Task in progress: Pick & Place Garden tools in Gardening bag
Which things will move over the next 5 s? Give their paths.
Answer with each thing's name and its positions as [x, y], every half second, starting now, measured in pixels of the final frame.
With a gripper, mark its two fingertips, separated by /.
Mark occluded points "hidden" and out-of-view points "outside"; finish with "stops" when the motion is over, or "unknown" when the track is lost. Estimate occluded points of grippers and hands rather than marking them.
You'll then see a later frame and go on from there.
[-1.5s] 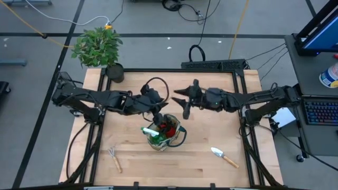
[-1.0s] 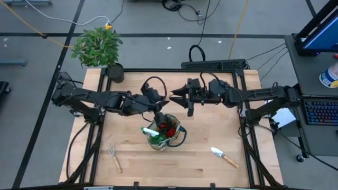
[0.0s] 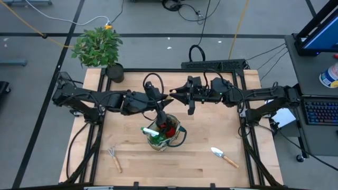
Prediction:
wooden-handled garden tool: [167, 103] [167, 103] [167, 103] [170, 109] [173, 112] [173, 112] [171, 116] [169, 119] [167, 121] stops
robot's left gripper: [172, 96]/[173, 99] [172, 96]/[173, 99] [164, 93]/[169, 104] [154, 97]/[158, 109] [153, 100]/[157, 112] stops
robot's right gripper: [170, 93]/[170, 90] [170, 93]/[170, 90] [170, 95]/[170, 93] [171, 102]/[172, 100] [174, 105]/[174, 102] [174, 104]/[174, 102] [172, 110]/[172, 107] [169, 114]/[169, 111] [169, 117]/[168, 115] [169, 117]/[169, 111] [168, 115]/[168, 112]

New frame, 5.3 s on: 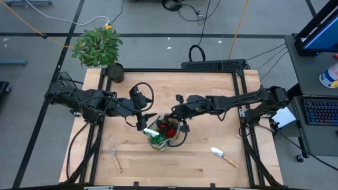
robot's left gripper: [154, 101]/[157, 113] [154, 101]/[157, 113] [154, 101]/[157, 113] [154, 103]/[157, 115] [143, 110]/[146, 121] [135, 105]/[138, 116] [133, 106]/[135, 116] [136, 102]/[138, 111] [137, 100]/[138, 110] [136, 104]/[137, 112] [138, 108]/[139, 114]
robot's right gripper: [167, 117]/[167, 117] [167, 116]/[167, 116] [167, 117]/[167, 117] [165, 114]/[165, 114] [170, 99]/[170, 99] [174, 96]/[174, 96] [182, 95]/[182, 95] [192, 93]/[192, 93] stops

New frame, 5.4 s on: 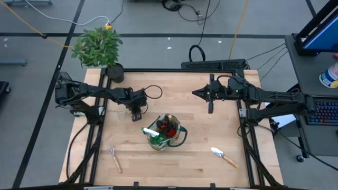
wooden-handled hand rake: [125, 107] [132, 107] [140, 106] [148, 106] [163, 112] [174, 118] [172, 119] [171, 121] [171, 123] [172, 124] [172, 125]
robot's left gripper: [140, 109]/[140, 111] [142, 99]/[143, 101] [146, 95]/[146, 97] [154, 96]/[154, 98] [173, 104]/[174, 107] [181, 108]/[182, 110] [177, 109]/[178, 111] [177, 107]/[178, 109] [179, 112]/[180, 114] [180, 113]/[181, 115] [181, 120]/[182, 122]
robot's right gripper: [192, 92]/[192, 92] [192, 92]/[192, 92] [192, 93]/[192, 93] [197, 96]/[197, 96] [204, 97]/[204, 97] [208, 99]/[208, 99] stops

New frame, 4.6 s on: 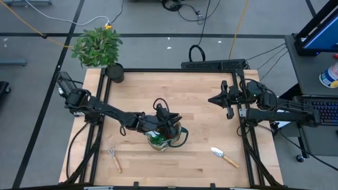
robot's left gripper: [180, 114]/[182, 116] [181, 120]/[181, 122] [178, 119]/[180, 122] [180, 118]/[181, 122] [181, 114]/[182, 118] [182, 116]/[183, 118] [179, 109]/[180, 111] [176, 106]/[177, 108] [179, 109]/[180, 112] [182, 111]/[182, 114] [183, 112]/[183, 115]

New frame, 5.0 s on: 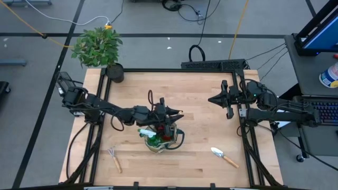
wooden-handled hand rake: [174, 121] [174, 121] [174, 122] [174, 122] [174, 123] [171, 123] [169, 126] [167, 128] stops
robot's left gripper: [183, 112]/[183, 115] [182, 110]/[183, 112] [183, 111]/[183, 114] [184, 114]/[185, 116] [184, 114]/[185, 116] [178, 112]/[179, 115] [177, 116]/[178, 119] [175, 111]/[177, 116] [173, 108]/[176, 115] [177, 108]/[179, 114] [181, 107]/[181, 109]

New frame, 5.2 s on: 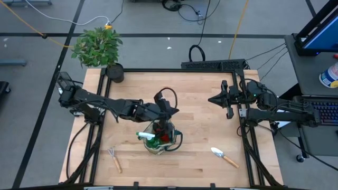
robot's left gripper: [179, 110]/[179, 110] [176, 114]/[176, 115] [176, 117]/[176, 117] [175, 117]/[175, 118] [175, 119]/[175, 119] [172, 122]/[172, 122] [173, 119]/[174, 119] [159, 130]/[159, 130] [126, 144]/[126, 144] [115, 156]/[115, 156] [116, 159]/[115, 162]

